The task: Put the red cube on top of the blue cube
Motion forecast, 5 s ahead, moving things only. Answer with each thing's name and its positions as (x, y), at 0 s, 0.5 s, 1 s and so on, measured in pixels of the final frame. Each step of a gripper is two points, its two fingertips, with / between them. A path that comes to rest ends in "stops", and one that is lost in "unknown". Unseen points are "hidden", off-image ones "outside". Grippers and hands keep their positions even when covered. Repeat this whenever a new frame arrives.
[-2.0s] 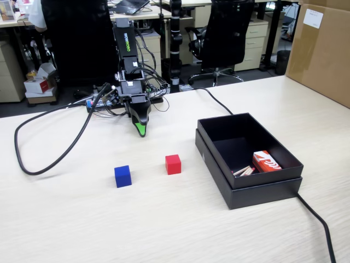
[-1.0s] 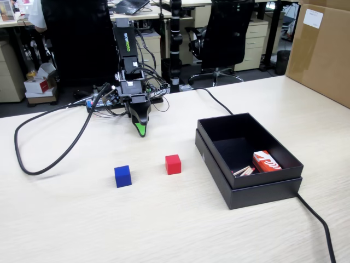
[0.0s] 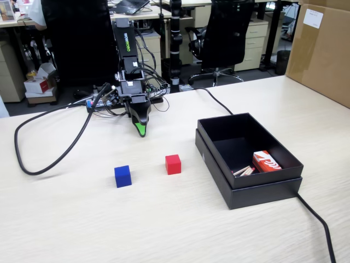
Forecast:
red cube: (173, 164) (173, 164) (173, 164) (173, 164) (173, 164) (173, 164) (173, 165) (170, 159) (152, 135) (123, 140) (119, 156)
black robot gripper: (144, 125)/(143, 136) (144, 125)/(143, 136) (152, 123)/(148, 130) (162, 129)/(158, 127) (172, 157)/(168, 148) (175, 173)/(172, 161) (176, 175)/(173, 164) (171, 169)/(169, 159) (154, 144)/(152, 135) (124, 150)/(124, 140) (119, 166)/(119, 156)

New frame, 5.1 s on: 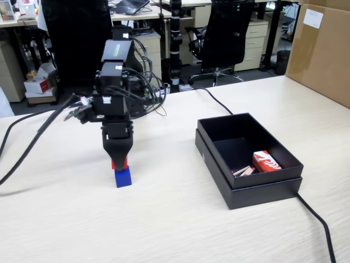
black robot gripper: (119, 170)/(120, 159) (121, 173)/(121, 162) (122, 174)/(122, 163) (122, 175)/(122, 164) (121, 179)/(122, 164) (123, 173)/(124, 158) (140, 140)/(138, 134) (147, 123)/(143, 130) (147, 124)/(144, 133) (147, 124)/(145, 135) (147, 124)/(145, 136)

